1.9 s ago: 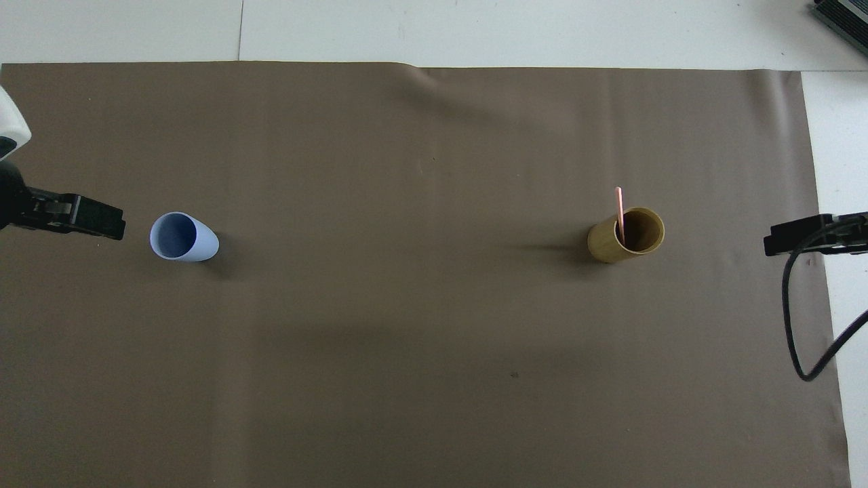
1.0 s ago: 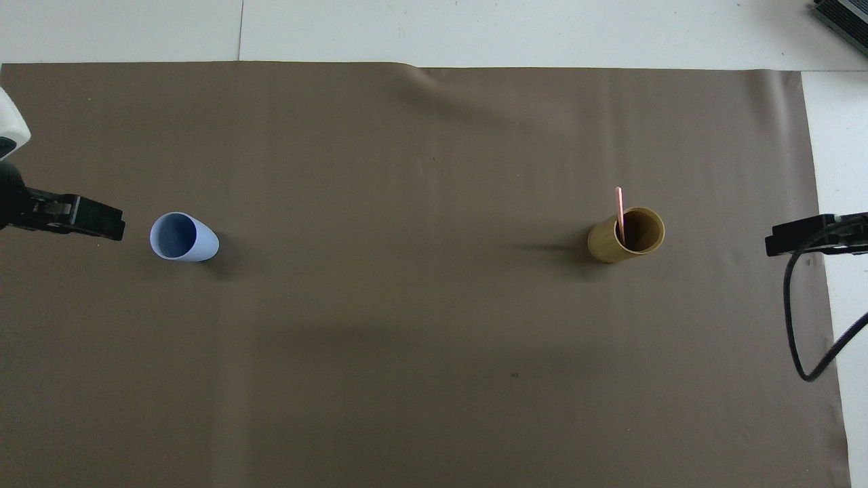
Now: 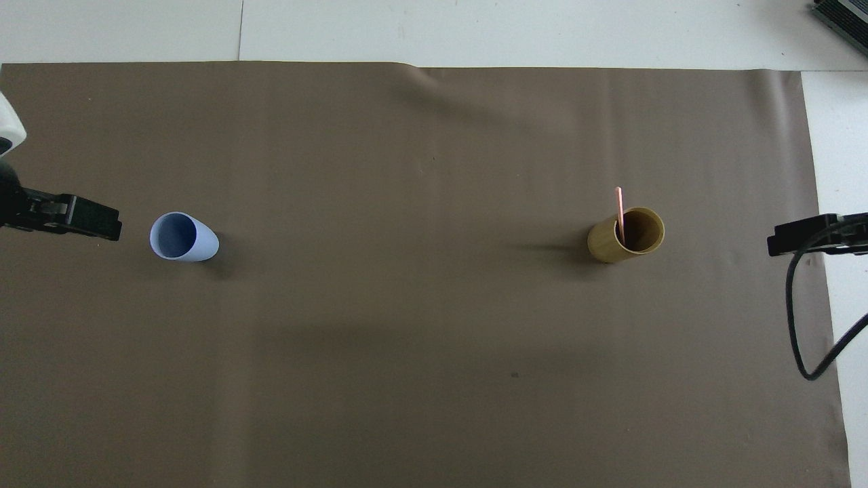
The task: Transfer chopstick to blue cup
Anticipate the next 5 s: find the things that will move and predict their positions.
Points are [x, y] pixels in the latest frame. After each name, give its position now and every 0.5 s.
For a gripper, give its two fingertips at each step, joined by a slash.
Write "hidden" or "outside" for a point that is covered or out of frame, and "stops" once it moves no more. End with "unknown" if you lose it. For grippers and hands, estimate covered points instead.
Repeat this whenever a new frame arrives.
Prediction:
robot's left gripper: [109, 229]/[27, 221] [109, 230]/[27, 223] [109, 232]/[27, 225] [109, 232]/[27, 225] [110, 235]/[28, 228] [110, 235]/[28, 228] [110, 236]/[28, 228] [110, 236]/[28, 229] [104, 237]/[22, 230] [100, 229]/[20, 224] [150, 223]/[85, 216]

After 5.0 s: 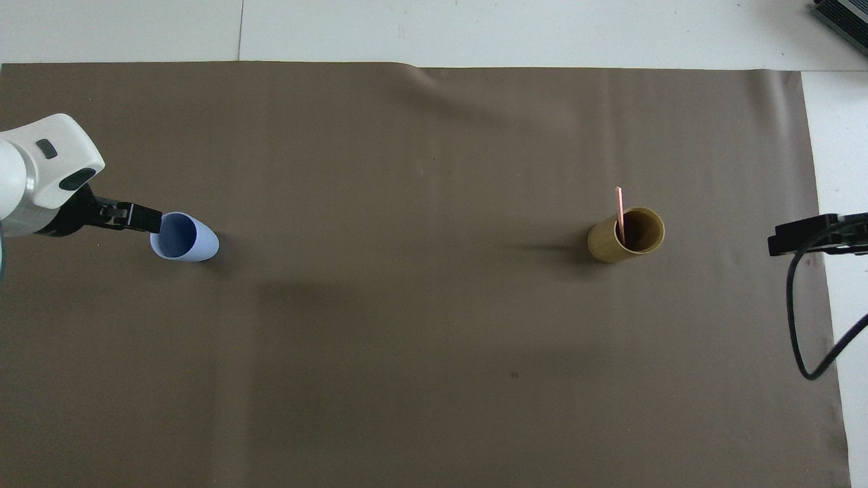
blue cup: [184, 237] [184, 237] [183, 236] [267, 241] [360, 264] [404, 280] stops
robot's left gripper: [150, 223]/[86, 216] [168, 217]/[117, 213] [158, 229]/[146, 228] [214, 229]/[211, 229] [347, 263]/[344, 263] [390, 272]/[365, 274] [340, 254]/[283, 257] [195, 250]/[128, 244] [104, 240]/[23, 232] [109, 257]/[30, 249] [109, 257]/[30, 249]
robot's right gripper: [855, 244]/[775, 245] [855, 244]/[775, 245] [855, 244]/[775, 245] [855, 244]/[775, 245] [860, 246]/[780, 246] [853, 235]/[774, 236] [826, 233]/[752, 235] [737, 204]/[685, 231] [662, 175]/[625, 214] [635, 163]/[598, 199] [616, 168]/[598, 185]

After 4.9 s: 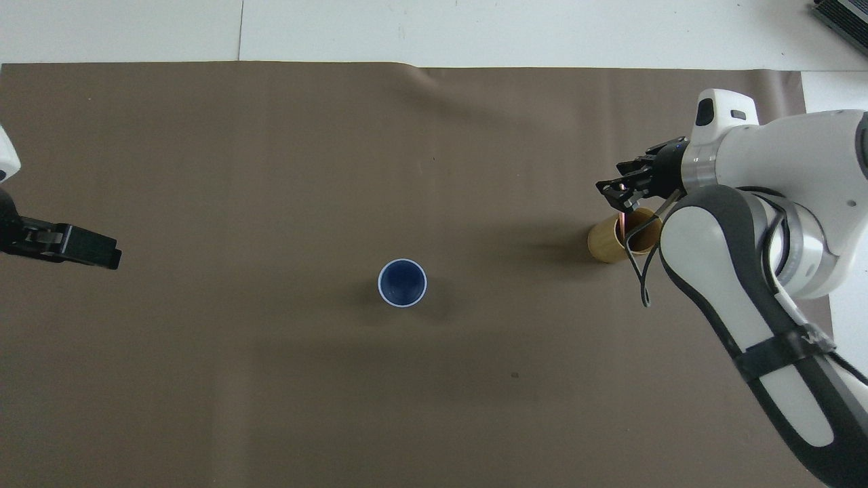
pink chopstick: [621, 221] [625, 221] [647, 224] [651, 222] [583, 240] [493, 243] [431, 241] [402, 250] [400, 260] stops
robot's right gripper: [617, 168]/[598, 186] [611, 176]/[609, 178] [641, 170]/[639, 172] [671, 162]/[668, 164] [564, 178]/[562, 180] [450, 180]/[447, 182] [392, 183]/[388, 184] [388, 194]/[385, 196] [398, 213]/[388, 217] [439, 198]/[384, 214] [582, 178]/[518, 184]

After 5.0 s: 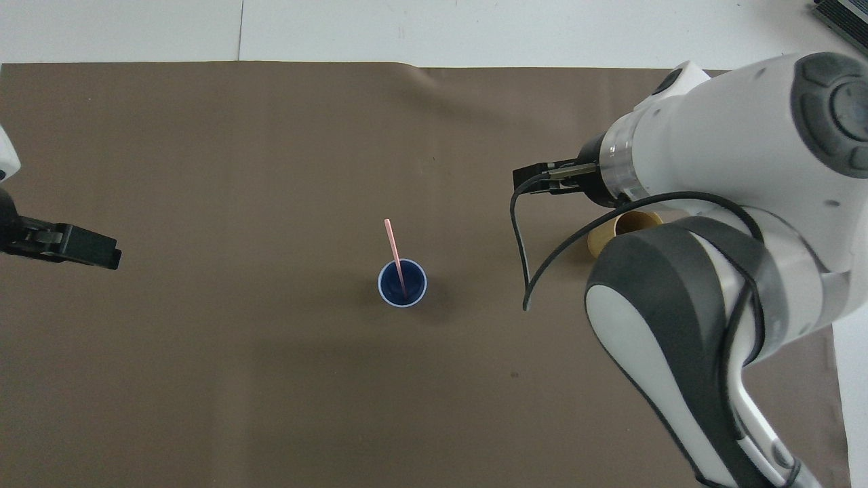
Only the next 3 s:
robot's right gripper: [588, 178]/[523, 183] [692, 186]/[617, 192] [812, 208]/[736, 200] [867, 229]/[791, 218] [854, 225]/[775, 221] [831, 224]/[753, 223] [836, 224]/[757, 222]

